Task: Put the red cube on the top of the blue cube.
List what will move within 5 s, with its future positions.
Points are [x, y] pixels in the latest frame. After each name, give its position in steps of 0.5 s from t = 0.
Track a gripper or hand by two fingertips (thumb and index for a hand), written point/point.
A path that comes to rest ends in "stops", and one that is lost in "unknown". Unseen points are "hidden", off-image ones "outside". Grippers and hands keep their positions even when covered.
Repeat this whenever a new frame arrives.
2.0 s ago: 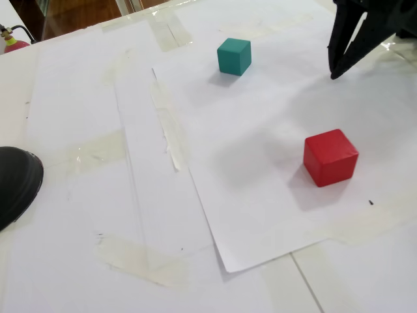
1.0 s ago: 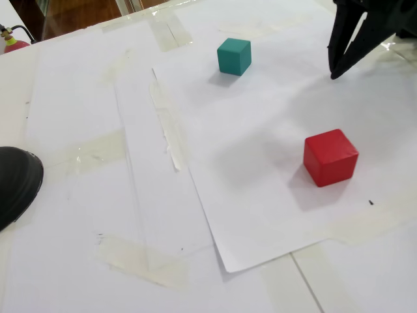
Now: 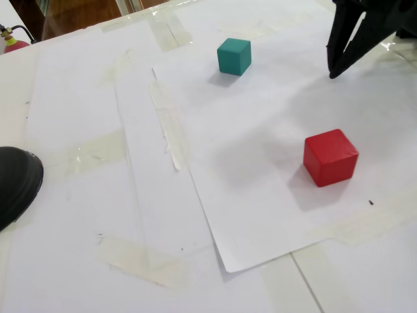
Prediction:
gripper: [330, 73]/[330, 73] [325, 70]/[325, 70] [341, 20]/[341, 20] outside outside [348, 16]/[348, 16] [385, 64]/[385, 64] [371, 105]/[368, 103] [350, 132]/[325, 113] [348, 157]/[319, 132] [345, 176]/[316, 149]

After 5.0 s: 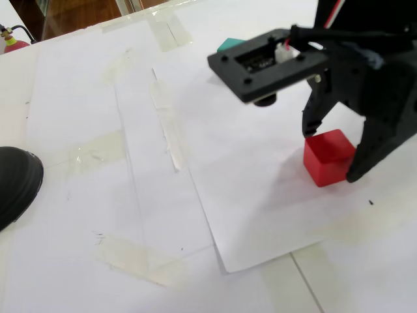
red cube: [330, 158] [330, 158] [330, 158] [322, 151] [338, 149] [344, 92] [340, 37] [300, 2] [274, 0] [250, 0] [239, 3]
gripper: [345, 176]/[316, 149] [342, 183]/[314, 155] [343, 185]/[316, 158] [341, 184]/[324, 166] [347, 176]/[331, 160] [367, 137]/[349, 122] [347, 61]/[329, 50] [307, 19]/[293, 11] [285, 6]/outside [258, 7]/[245, 1] [246, 15]/[231, 10]

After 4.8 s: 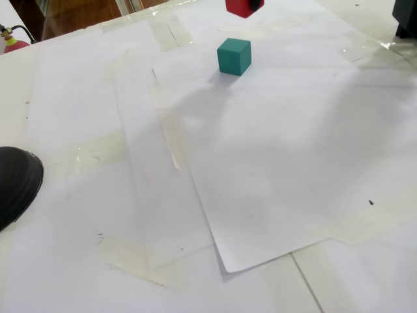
red cube: [244, 0] [231, 7] [230, 17] [234, 24] [234, 29] [234, 32] stops
gripper: [253, 12]/[240, 7] [236, 21]/[221, 17] [244, 37]/[230, 33] [243, 39]/[228, 34] [243, 45]/[229, 40] [240, 47]/[226, 42] [242, 49]/[220, 40] [248, 51]/[214, 39] [250, 42]/[216, 27] outside outside

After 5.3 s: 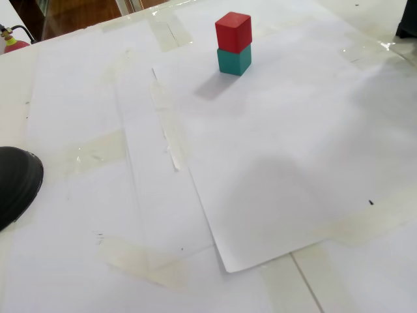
gripper: outside outside [326, 29]/[326, 29] [311, 47]/[311, 47] [318, 67]/[318, 67] [319, 69]/[319, 69] [326, 72]/[326, 72] stops

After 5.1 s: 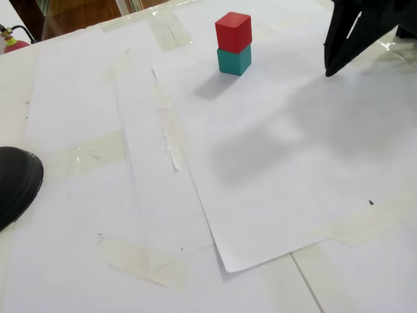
red cube: [233, 33] [226, 46] [214, 70] [220, 68] [227, 66] [231, 65] stops
teal blue cube: [234, 57] [234, 57] [234, 57] [279, 93] [323, 129] [350, 151] stops
human hand: outside outside [229, 63]/[197, 74] [295, 70]/[235, 78] [362, 77]/[274, 83] [401, 81]/[297, 86] outside outside outside outside outside
gripper: [326, 72]/[326, 72] [326, 72]/[326, 72] [326, 72]/[326, 72] [326, 72]/[326, 72] [326, 72]/[326, 72] [326, 72]/[326, 72] [326, 72]/[326, 72] [318, 68]/[318, 68] [298, 26]/[298, 26] [246, 0]/[246, 0] [237, 40]/[237, 40]

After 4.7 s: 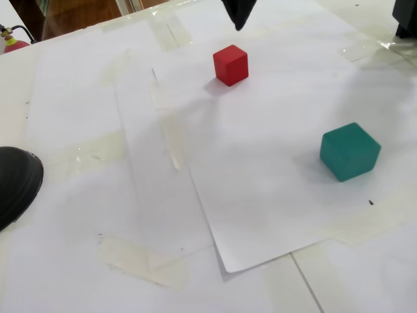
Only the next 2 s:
gripper: [235, 24]/[235, 24] [232, 41]/[225, 36] [239, 49]/[220, 36] [239, 66]/[220, 52] [240, 79]/[222, 65]

